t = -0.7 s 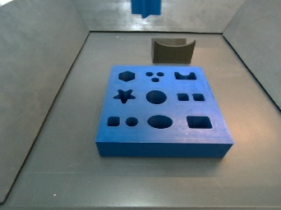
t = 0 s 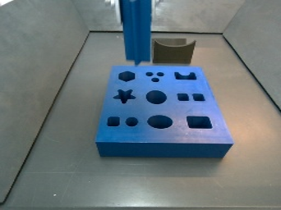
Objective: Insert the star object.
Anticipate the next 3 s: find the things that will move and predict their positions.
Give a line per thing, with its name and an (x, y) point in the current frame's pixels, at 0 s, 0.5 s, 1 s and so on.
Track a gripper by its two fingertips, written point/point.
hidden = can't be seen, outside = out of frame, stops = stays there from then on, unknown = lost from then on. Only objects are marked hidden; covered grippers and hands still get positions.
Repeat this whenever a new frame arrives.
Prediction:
blue star peg: (137, 29) (126, 57) (124, 63) (123, 70) (121, 77) (119, 85) (118, 91)
blue board with shaped holes: (161, 110) (161, 110) (161, 110) (161, 110) (160, 111) (157, 113) (155, 114)
robot gripper: (121, 24)/(152, 21) (111, 54)/(140, 51) (110, 62)/(138, 58) (109, 69)/(136, 65) (108, 77)/(134, 73) (106, 89)/(132, 85) (105, 96)/(130, 93)

